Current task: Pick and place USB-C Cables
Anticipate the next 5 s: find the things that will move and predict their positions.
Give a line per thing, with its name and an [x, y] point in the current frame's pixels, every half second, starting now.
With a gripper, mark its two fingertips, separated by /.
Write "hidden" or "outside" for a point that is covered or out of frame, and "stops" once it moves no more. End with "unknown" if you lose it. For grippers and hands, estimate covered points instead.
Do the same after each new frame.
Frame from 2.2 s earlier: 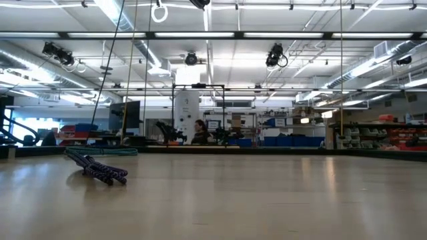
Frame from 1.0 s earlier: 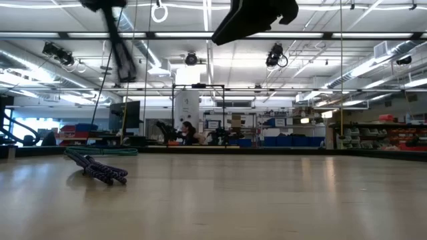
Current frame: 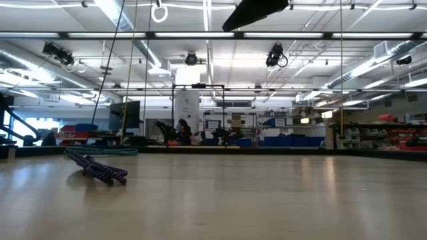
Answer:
purple braided cable bundle: [97, 168] [97, 168] [97, 168] [97, 168] [97, 168] [97, 168] [97, 168] [97, 168] [97, 168] [98, 169] [106, 168]
robot's left gripper: outside outside outside outside outside outside [30, 64]/[7, 53] [78, 107]/[58, 104] [95, 124]/[74, 124] [96, 150]/[77, 153] [93, 167]/[73, 171]
robot's right gripper: [228, 27]/[226, 29] [229, 28]/[227, 31] [233, 33]/[232, 36] [234, 33]/[232, 36] [235, 32]/[232, 36] [237, 34]/[234, 38] [238, 36]/[236, 40] [247, 44]/[243, 47] [249, 46]/[245, 49] [255, 52]/[251, 54] [255, 52]/[251, 54]

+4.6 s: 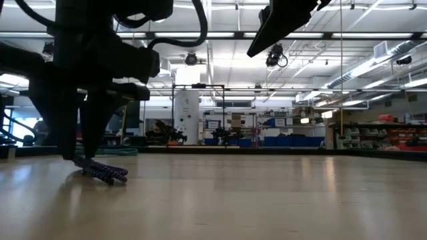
purple braided cable bundle: [99, 169] [108, 168] [87, 147] hidden hidden hidden hidden hidden hidden hidden hidden
robot's left gripper: [90, 155]/[70, 158] [96, 167]/[77, 172] [65, 139]/[59, 140] outside outside outside outside outside outside [102, 49]/[89, 48] [167, 54]/[162, 52]
robot's right gripper: [255, 52]/[251, 55] [255, 52]/[251, 54] [255, 52]/[251, 55] [261, 56]/[257, 59] [260, 56]/[256, 58] [260, 56]/[256, 58] [259, 55]/[255, 58] [259, 55]/[255, 58] [259, 55]/[255, 58] [286, 67]/[282, 67] [302, 34]/[297, 36]

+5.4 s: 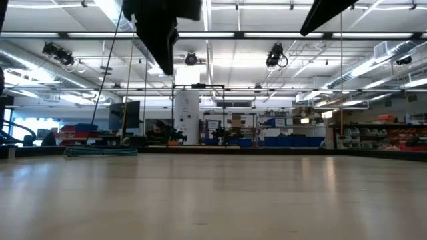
green braided cable bundle: [101, 152] [101, 152] [101, 152] [101, 152] [101, 152] [101, 152] [101, 152] [101, 152] [108, 121] [55, 73] hidden
robot's left gripper: [171, 73]/[169, 72] [153, 99]/[154, 99] [121, 125]/[122, 126] [106, 135]/[108, 136] [103, 144]/[105, 145] [99, 151]/[101, 152] [97, 155]/[99, 156] [96, 156]/[97, 156] [103, 123]/[103, 123] [21, 96]/[17, 95] outside
robot's right gripper: [309, 31]/[303, 34] [310, 30]/[305, 33] [307, 22]/[302, 28] [309, 15]/[304, 24] [306, 12]/[301, 21] [308, 12]/[303, 21] [309, 12]/[303, 21] [309, 12]/[302, 21] [303, 12]/[296, 18] [296, 13]/[290, 17] [290, 16]/[284, 19]

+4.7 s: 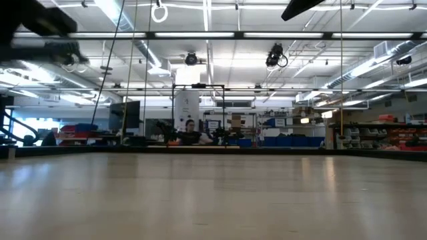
green braided cable bundle: [33, 53] hidden hidden hidden hidden hidden hidden hidden hidden [190, 151] [205, 154]
translucent yellow plastic bin: hidden hidden hidden hidden hidden hidden hidden [64, 136] [104, 135] [170, 133] [209, 139]
robot's left gripper: outside outside outside outside outside outside outside [35, 135]/[32, 136] [141, 134]/[141, 134] [180, 125]/[180, 126] [199, 131]/[199, 131]
robot's right gripper: [290, 15]/[285, 18] [289, 16]/[284, 19] [289, 15]/[283, 18] [290, 14]/[284, 18] [288, 12]/[282, 17] [288, 13]/[283, 17] [288, 13]/[283, 17] [291, 14]/[285, 18] [321, 8]/[310, 14] outside/[316, 4] outside/[315, 3]

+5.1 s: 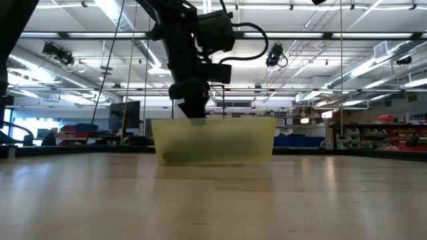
robot's left gripper: [204, 132]/[204, 132] [206, 133]/[206, 133] [207, 138]/[207, 139] [208, 138]/[208, 138] [208, 138]/[207, 140] [205, 133]/[204, 135] [214, 86]/[214, 84] [194, 34]/[193, 31] [163, 25]/[162, 22] [130, 37]/[130, 37] [118, 42]/[118, 42]
robot's right gripper: outside/[316, 3] outside/[318, 2] outside outside outside outside outside outside outside [331, 9]/[331, 10] [345, 6]/[345, 6]

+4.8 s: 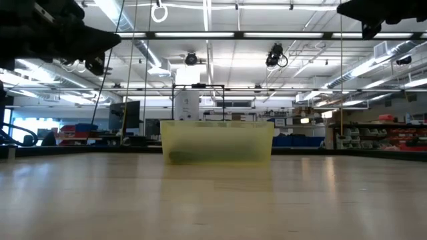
robot's left gripper: [119, 37]/[119, 37] [117, 39]/[117, 39] [116, 47]/[116, 47] [116, 50]/[116, 50] [119, 54]/[119, 54] stops
robot's right gripper: [337, 11]/[337, 11] outside [364, 3]/[364, 3] [360, 39]/[360, 39] [346, 58]/[346, 58] [342, 66]/[342, 66] [340, 67]/[339, 68] stops

